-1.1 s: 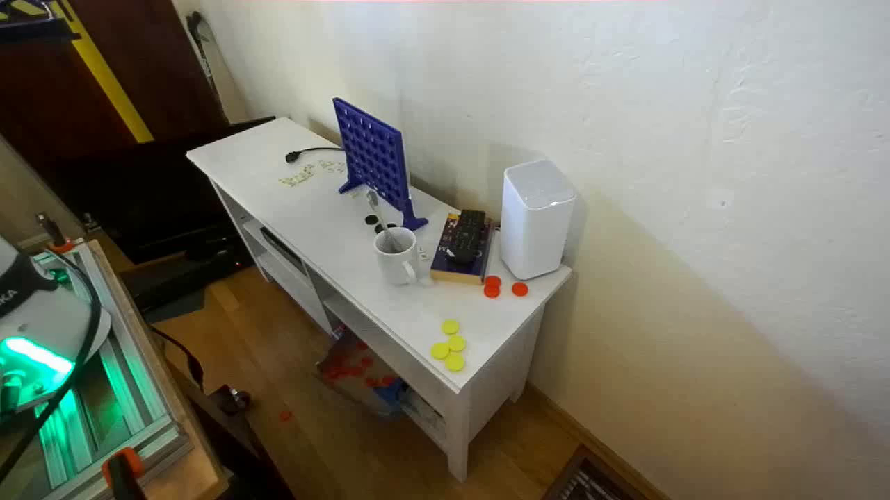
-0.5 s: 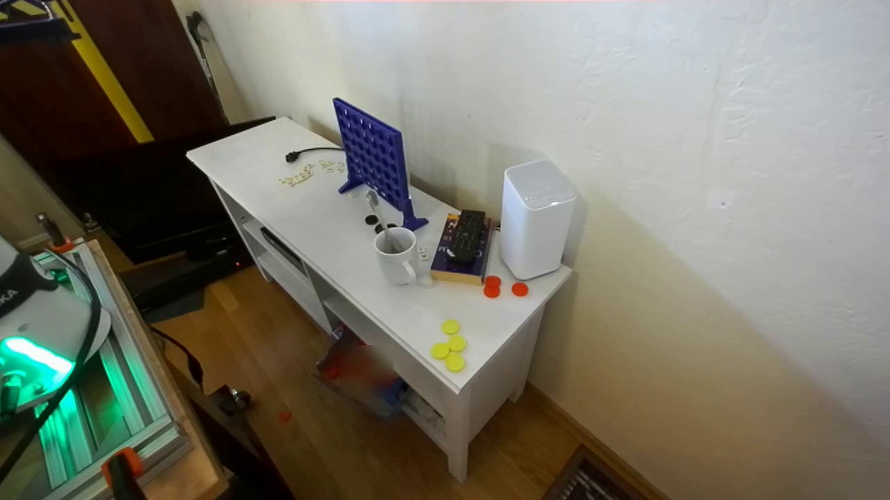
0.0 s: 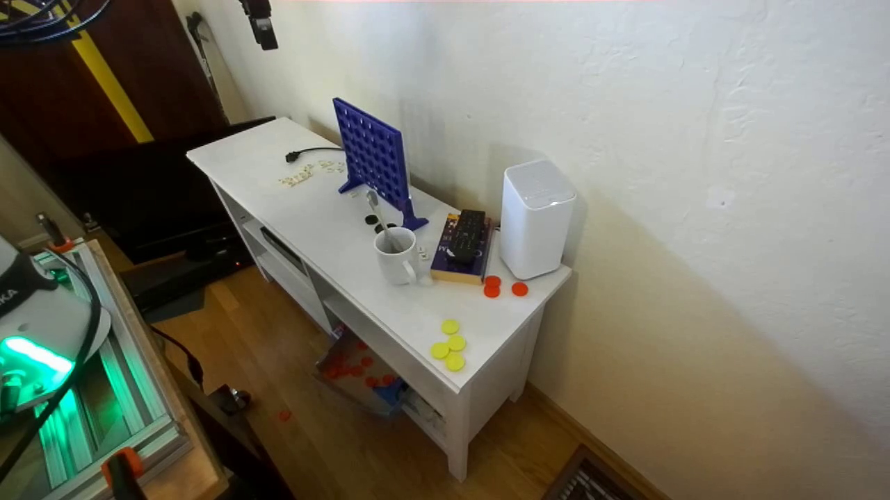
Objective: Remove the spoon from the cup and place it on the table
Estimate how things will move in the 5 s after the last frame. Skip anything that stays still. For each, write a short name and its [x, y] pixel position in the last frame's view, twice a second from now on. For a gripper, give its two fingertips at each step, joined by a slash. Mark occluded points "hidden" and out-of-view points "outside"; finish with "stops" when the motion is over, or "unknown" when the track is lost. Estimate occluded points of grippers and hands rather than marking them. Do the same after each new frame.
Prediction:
gripper: [274, 48]/[268, 43] [320, 107]/[311, 102] [343, 155]/[334, 148] [340, 165]/[331, 157] [348, 181]/[340, 174] [364, 192]/[357, 186] [371, 197]/[363, 190] [374, 197]/[368, 192] [373, 201]/[370, 199] [376, 196]/[376, 196] [367, 181]/[366, 181]

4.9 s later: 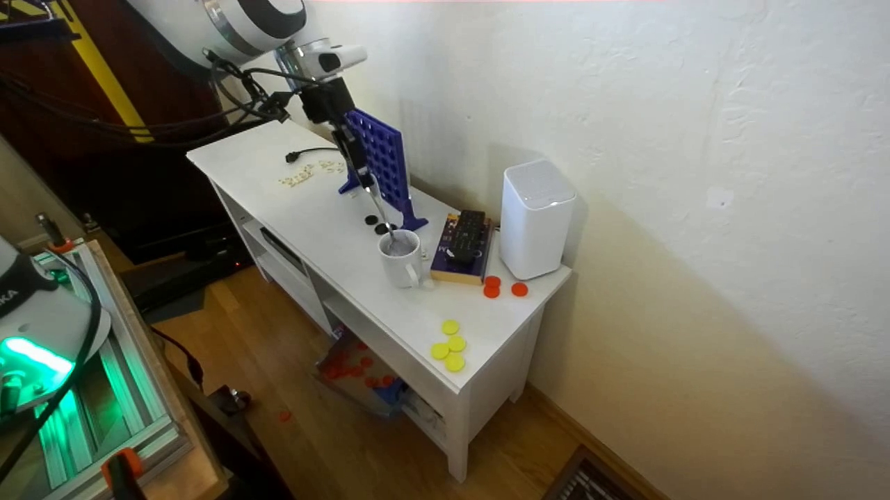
metal spoon: [387, 225] [365, 196] [341, 178] [336, 195] [343, 201] [353, 204] [353, 210] [353, 217] [352, 220] [352, 221] [352, 228]
gripper: [370, 185]/[370, 185] [343, 147]/[343, 147] [316, 134]/[316, 134] [319, 159]/[319, 159] [326, 163]/[326, 163] [340, 167]/[340, 167] [339, 175]/[339, 175] [331, 185]/[331, 185] [326, 192]/[326, 192] [326, 192]/[326, 193] [325, 201]/[325, 202]

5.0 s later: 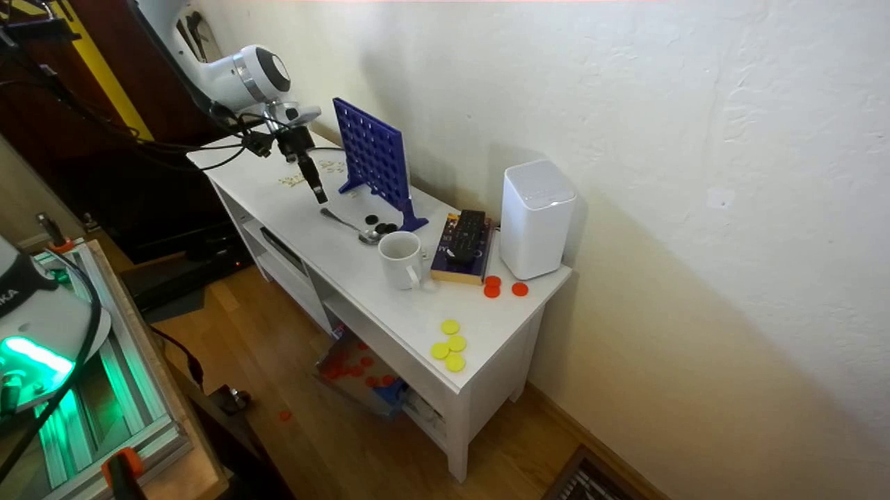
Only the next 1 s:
gripper: [325, 201]/[325, 202] [323, 202]/[323, 201] [306, 155]/[305, 146]

